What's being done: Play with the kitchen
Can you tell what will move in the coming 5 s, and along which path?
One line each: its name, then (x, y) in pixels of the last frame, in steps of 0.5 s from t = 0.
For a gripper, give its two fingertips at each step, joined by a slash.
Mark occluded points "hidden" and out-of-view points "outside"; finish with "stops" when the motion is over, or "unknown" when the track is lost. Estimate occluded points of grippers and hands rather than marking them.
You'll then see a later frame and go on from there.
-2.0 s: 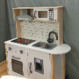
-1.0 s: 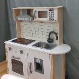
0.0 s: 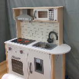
white robot gripper: outside outside outside outside outside (1, 64)/(1, 64) (3, 64)/(3, 65) (3, 60)/(4, 65) (3, 57)/(5, 66) (7, 58)/(8, 67) (12, 58)/(13, 67)

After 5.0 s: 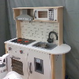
white toy oven door with window: (17, 66) (17, 66) (17, 66) (17, 66) (17, 66) (17, 66) (17, 67) (16, 67) (15, 68) (13, 68) (12, 68)
white robot gripper: (12, 58)/(13, 67) (15, 57)/(15, 66) (16, 55)/(17, 64) (17, 55)/(17, 63) (18, 55)/(19, 63) (18, 56)/(18, 61) (18, 58)/(18, 59) (16, 58)/(16, 60) (14, 59)/(14, 61) (13, 59)/(13, 61) (11, 59)/(11, 61)

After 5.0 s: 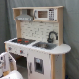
white toy oven door with window: (12, 68) (11, 68) stops
white robot gripper: (11, 59)/(11, 61) (10, 60)/(10, 61) (9, 60)/(9, 61) (8, 59)/(8, 62) (7, 57)/(8, 65) (3, 54)/(3, 62) (0, 50)/(1, 59) (0, 46)/(1, 56) (0, 42)/(0, 52) outside outside

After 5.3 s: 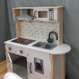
white robot gripper: outside outside outside (6, 37)/(6, 47) (8, 40)/(9, 49) (11, 43)/(11, 51) (14, 45)/(13, 52) (15, 47)/(15, 53) (15, 49)/(16, 54) (16, 50)/(16, 56) (16, 52)/(17, 58)

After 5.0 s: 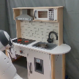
white toy oven door with window: (10, 69) hidden hidden hidden hidden hidden hidden (10, 69) (9, 69) (7, 68) (5, 68)
white robot gripper: (16, 52)/(17, 58) (16, 53)/(16, 59) (15, 55)/(16, 60) (15, 56)/(15, 61) (15, 57)/(15, 62) (14, 59)/(15, 63) (14, 59)/(14, 64) (12, 60)/(13, 65) (11, 60)/(11, 65) (9, 60)/(9, 65) (7, 60)/(7, 65)

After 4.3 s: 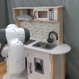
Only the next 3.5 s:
white toy oven door with window: (8, 69) (6, 68) (4, 68) stops
white robot gripper: (10, 60)/(10, 65) (8, 60)/(8, 65) (6, 60)/(6, 65) (6, 59)/(5, 65) (6, 58)/(5, 63) (6, 57)/(6, 62) (7, 55)/(6, 60) (7, 53)/(6, 58)

